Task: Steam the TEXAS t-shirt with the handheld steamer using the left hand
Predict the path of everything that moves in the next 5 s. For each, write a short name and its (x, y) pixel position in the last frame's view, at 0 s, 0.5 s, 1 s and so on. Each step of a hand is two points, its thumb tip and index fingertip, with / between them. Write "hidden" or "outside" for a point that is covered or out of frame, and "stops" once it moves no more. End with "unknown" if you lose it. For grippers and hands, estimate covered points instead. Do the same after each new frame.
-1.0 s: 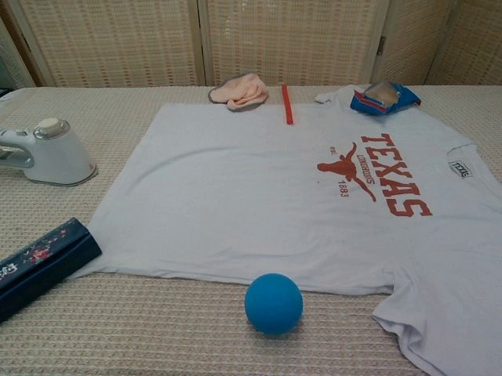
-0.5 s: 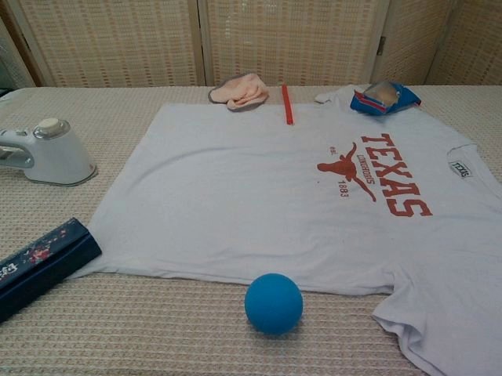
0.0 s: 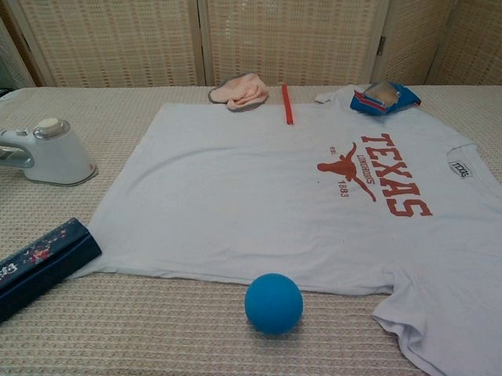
white handheld steamer: (51, 154) (51, 154) (51, 154) (53, 150) (68, 128) (134, 131) (190, 159) (179, 166) (144, 148) (136, 133) (198, 160)
left robot hand: outside (2, 157)/(17, 119) (19, 155)/(29, 128) (27, 152)/(36, 127) (45, 133)/(54, 104) (109, 133)/(122, 102) (167, 156)/(182, 130) (158, 164)/(171, 138) (123, 149)/(134, 122) (115, 138)/(122, 109) (177, 157)/(189, 131)
right robot hand: outside outside outside outside outside (467, 233)/(500, 204) (456, 239)/(500, 210) (452, 242)/(500, 213) (449, 243)/(500, 213) (447, 242)/(500, 212) (452, 241)/(500, 212)

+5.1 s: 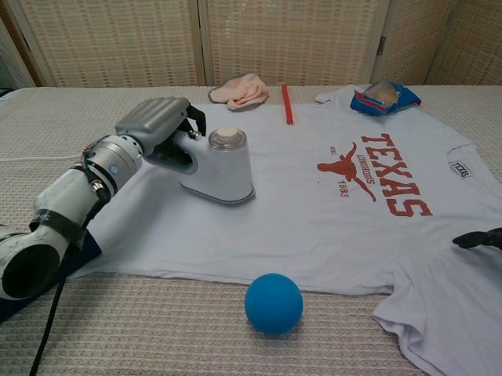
white handheld steamer: (210, 165) (208, 175) (215, 212) (208, 189) (185, 164) (177, 186) (180, 221) (174, 204) (95, 135) (57, 145) (56, 156)
left robot hand: (190, 161)/(202, 136) (188, 176)/(200, 150) (189, 207)/(209, 179) (183, 184)/(202, 156) (165, 162)/(179, 136) (154, 185)/(170, 158) (151, 217)/(173, 189) (142, 198)/(167, 167) (74, 139)/(84, 110) (33, 151)/(43, 120) (29, 165)/(42, 115)
right robot hand: (453, 241)/(500, 212) (451, 240)/(500, 211) (450, 242)/(500, 212) (450, 246)/(500, 216) (450, 250)/(500, 219) (449, 251)/(500, 220) (447, 251)/(500, 220) (452, 251)/(500, 220) (452, 244)/(500, 215) (451, 240)/(500, 210) (452, 233)/(500, 202)

